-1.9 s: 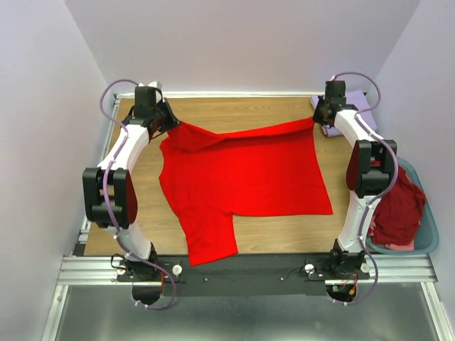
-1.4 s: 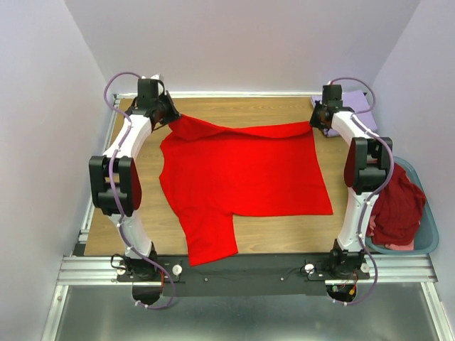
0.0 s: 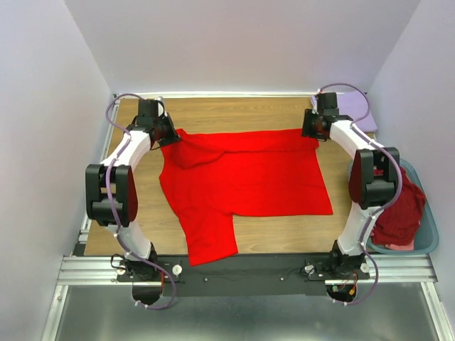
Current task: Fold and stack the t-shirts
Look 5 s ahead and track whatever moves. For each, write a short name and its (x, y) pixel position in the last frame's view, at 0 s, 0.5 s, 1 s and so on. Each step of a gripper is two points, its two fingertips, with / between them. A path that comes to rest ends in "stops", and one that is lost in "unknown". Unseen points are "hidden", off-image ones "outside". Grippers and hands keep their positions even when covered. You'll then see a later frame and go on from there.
robot's left gripper: (180, 139)/(180, 139) (184, 127)/(184, 127) (184, 130)/(184, 130) (185, 128)/(185, 128) (186, 128)/(186, 128) (186, 129)/(186, 129) (186, 129)/(186, 129) (183, 136)/(183, 136) (177, 142)/(177, 142) (178, 163)/(178, 163) (182, 162)/(182, 162)
robot's right gripper: (301, 135)/(311, 136) (239, 143)/(245, 140) (211, 153)/(218, 151) (201, 157)/(208, 158) (198, 158)/(204, 160) (194, 155)/(200, 157) (195, 156)/(196, 157) (198, 155)/(198, 155) (202, 165)/(202, 165) (213, 172)/(213, 172) (220, 173)/(220, 173)

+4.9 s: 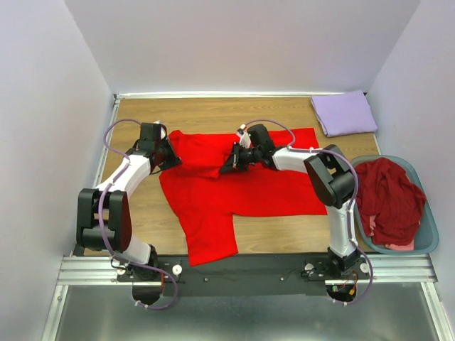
robot's left gripper: (181, 162)/(181, 162) (186, 168)/(186, 168) (188, 171)/(188, 171) (188, 172)/(188, 172) (177, 170)/(184, 165) (162, 140)/(171, 134) (167, 143)/(173, 139) (169, 142)/(170, 142) (161, 138)/(167, 135) (161, 143)/(170, 139) (171, 153)/(178, 150)
robot's right gripper: (219, 172)/(219, 172) (224, 175)/(224, 175) (230, 171)/(230, 171) (231, 172)/(231, 172) (235, 172)/(236, 173) (257, 148)/(264, 150) (295, 127)/(303, 130) (296, 136)/(304, 140) (304, 138)/(312, 141) (313, 140)/(321, 143) (313, 143)/(320, 146)

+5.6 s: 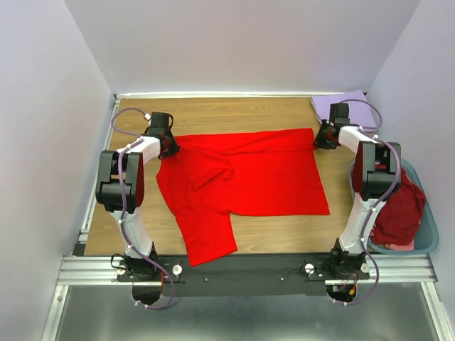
robot's left gripper: (174, 152)/(176, 151) (175, 150)/(175, 150) (172, 144)/(172, 144) (169, 141)/(169, 141) (168, 143)/(168, 143) (167, 141)/(167, 141) (163, 144)/(163, 144) (164, 157)/(164, 157) (164, 156)/(164, 156) (162, 148)/(162, 148) (161, 152)/(161, 152)
robot's right gripper: (314, 145)/(318, 146) (316, 146)/(316, 146) (315, 144)/(315, 144) (316, 144)/(316, 144) (313, 146)/(313, 146) (311, 137)/(311, 137) (312, 141)/(312, 141) (308, 148)/(308, 148) (308, 149)/(308, 149) (307, 143)/(307, 143) (305, 155)/(305, 155)

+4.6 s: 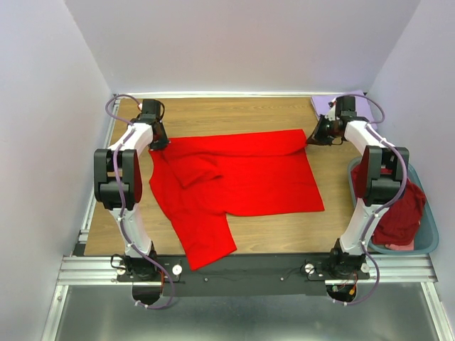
robot's left gripper: (162, 148)/(162, 148) (161, 153)/(161, 153) (156, 144)/(156, 144) (156, 150)/(156, 150) (157, 152)/(157, 152) (155, 148)/(155, 148) (154, 124)/(154, 124) (153, 133)/(153, 133) (153, 129)/(153, 129) (151, 127)/(162, 122) (153, 139)/(165, 134)
robot's right gripper: (307, 143)/(307, 143) (305, 156)/(305, 156) (307, 149)/(307, 149) (305, 155)/(305, 155) (305, 158)/(305, 158) (306, 152)/(306, 152) (306, 115)/(306, 115) (306, 125)/(306, 125) (305, 117)/(305, 117) (297, 110)/(301, 113) (285, 137)/(291, 140)

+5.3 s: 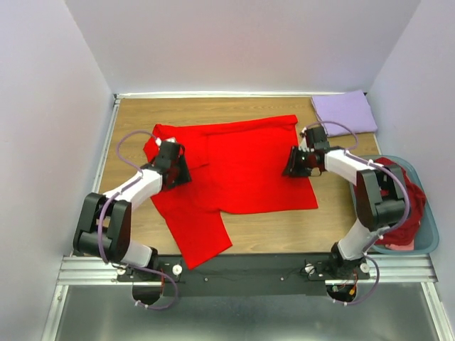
robot's left gripper: (178, 182)/(188, 179) (178, 202)/(188, 196) (156, 165)/(166, 161) (161, 166)/(169, 164) (166, 168)/(170, 167) (169, 167)/(169, 167) (167, 156)/(167, 156) (165, 156)/(171, 155) (163, 161)/(171, 158) (166, 160)/(173, 158) (169, 157)/(173, 156)
robot's right gripper: (283, 174)/(289, 175) (289, 198)/(295, 201) (284, 151)/(291, 154) (285, 155)/(291, 157) (285, 157)/(291, 159) (285, 157)/(291, 159) (291, 134)/(297, 136) (294, 125)/(299, 128) (293, 130)/(298, 132) (293, 127)/(298, 129) (294, 125)/(299, 127)

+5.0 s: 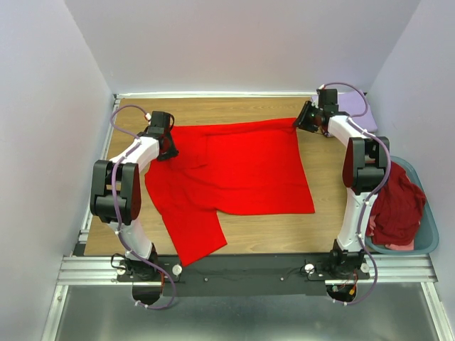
robot's left gripper: (169, 157)/(173, 156) (170, 153)/(170, 153) (164, 109)/(164, 109) (168, 94)/(168, 94) (159, 96)/(159, 96) (163, 101)/(163, 101) stops
robot's right gripper: (294, 125)/(299, 127) (298, 119)/(303, 121) (295, 124)/(300, 125) (293, 117)/(294, 118) (295, 108)/(297, 108) (296, 126)/(298, 126) (296, 129)/(298, 130) (294, 126)/(297, 126) (293, 128)/(296, 129) (294, 128)/(297, 128) (293, 126)/(293, 126)

